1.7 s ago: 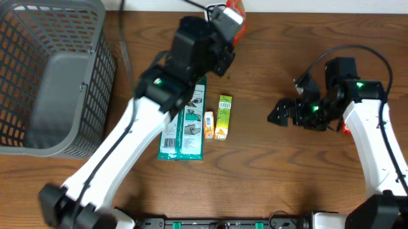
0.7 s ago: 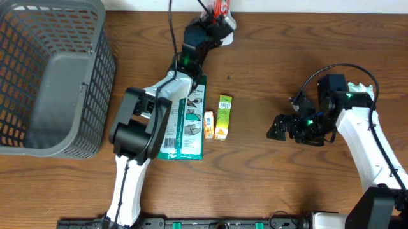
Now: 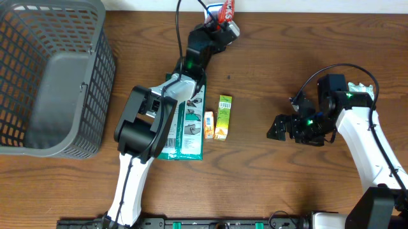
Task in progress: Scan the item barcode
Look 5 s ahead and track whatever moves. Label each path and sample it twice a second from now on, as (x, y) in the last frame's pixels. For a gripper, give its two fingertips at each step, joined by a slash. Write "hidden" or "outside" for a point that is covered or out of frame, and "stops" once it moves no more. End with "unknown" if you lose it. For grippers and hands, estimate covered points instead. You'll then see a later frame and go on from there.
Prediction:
red snack bag: (224, 14) (241, 50) (257, 87) (277, 107) (293, 120) (293, 120) (294, 120) (298, 122) (300, 123) (314, 124) (331, 125)
robot's left gripper: (223, 9)/(225, 12) (249, 33)/(253, 37) (267, 85)/(271, 87) (296, 113)/(303, 118) (265, 75)/(286, 85) (199, 70)/(227, 74) (181, 71)/(210, 74) stops
robot's right gripper: (268, 135)/(294, 140) (269, 134)/(295, 139) (283, 106)/(302, 114) (301, 99)/(321, 109) (304, 101)/(316, 107) (278, 114)/(282, 115) (284, 123)/(284, 123) (312, 123)/(312, 123) (288, 119)/(288, 119) (293, 128)/(293, 128) (324, 122)/(324, 122)

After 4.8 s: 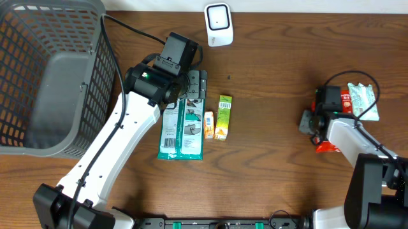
red snack bag: (328, 125) (335, 126) (342, 128) (350, 130) stops
green and yellow drink carton: (223, 117) (223, 117) (223, 117) (223, 117) (223, 117) (223, 117) (223, 117) (224, 117) (225, 118) (240, 117) (257, 116)
thin red stick packet: (348, 112) (354, 113) (360, 114) (365, 114) stops
robot's left gripper: (181, 71)/(210, 74) (181, 71)/(210, 74) (181, 71)/(210, 74) (181, 71)/(210, 74) (169, 66)/(198, 67) (131, 60)/(163, 55) stops
robot's right gripper: (314, 125)/(314, 125) (323, 122)/(323, 122) (312, 127)/(312, 127) (334, 139)/(334, 139) (277, 114)/(291, 116) (231, 109)/(246, 109) (215, 114)/(233, 113) (215, 116)/(232, 117) (221, 119)/(230, 118) (239, 117)/(246, 116) (254, 115)/(262, 113)

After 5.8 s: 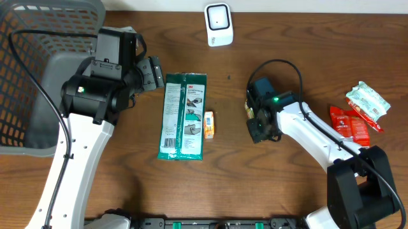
green and yellow drink carton: (256, 119) (255, 117) (254, 114) (251, 114) (249, 112) stops
robot's right gripper: (254, 136)/(268, 132) (258, 138)/(267, 136) (258, 132)/(265, 129) (257, 130)/(264, 126) (255, 127)/(262, 121) (256, 127)/(270, 119) (257, 126)/(272, 116) (261, 130)/(276, 120) (257, 132)/(271, 123) (254, 130)/(266, 122) (258, 128)/(268, 123)

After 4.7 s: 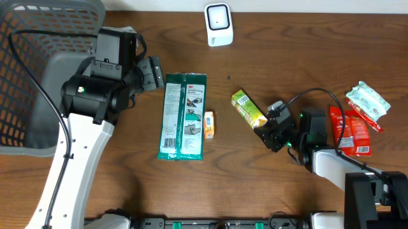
robot's right gripper: (255, 130)/(265, 123) (262, 122)/(273, 116) (267, 116)/(281, 109) (270, 110)/(285, 102) (272, 101)/(289, 93) (278, 99)/(294, 92) (297, 92)/(299, 92) (290, 86)/(292, 86) (270, 72)/(271, 72) (265, 88)/(265, 87) (268, 111)/(270, 111)

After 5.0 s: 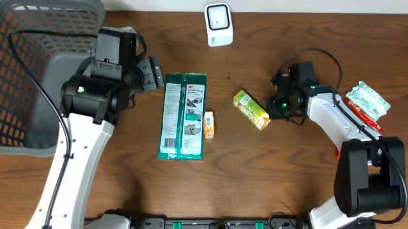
green and yellow drink carton: (252, 109) (251, 111) (251, 111) (251, 111) (250, 111) (250, 111) (249, 111) (249, 115) (248, 121) (248, 124) (248, 125)
robot's right gripper: (268, 111)/(270, 111) (263, 117)/(266, 117) (261, 104)/(277, 103) (248, 123)/(265, 117) (250, 122)/(262, 117) (252, 125)/(259, 122) (251, 124)/(258, 122) (249, 122)/(256, 119) (252, 114)/(262, 111) (243, 130)/(255, 123) (248, 134)/(256, 129)

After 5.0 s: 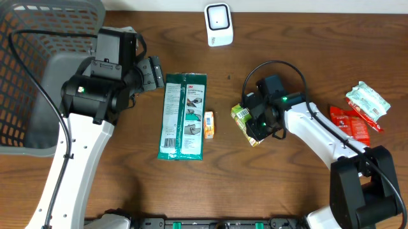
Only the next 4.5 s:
green and yellow drink carton: (248, 125) (247, 124) (246, 122) (249, 105) (261, 77) (261, 61) (245, 64) (241, 62) (241, 57) (238, 54)
robot's left gripper: (131, 60)/(163, 56) (131, 60)/(163, 56) (131, 60)/(163, 56) (132, 57)/(164, 53) (201, 60)/(221, 67) (236, 55)/(252, 75) (240, 46)/(256, 69) (242, 48)/(255, 67) (244, 47)/(251, 58) (245, 47)/(252, 59)
robot's right gripper: (248, 134)/(256, 129) (251, 135)/(255, 133) (249, 135)/(251, 134) (255, 115)/(256, 115) (264, 90)/(264, 89) (266, 75)/(265, 73) (251, 80)/(250, 79) (247, 78)/(247, 76) (247, 73)/(247, 71) (243, 70)/(242, 69)

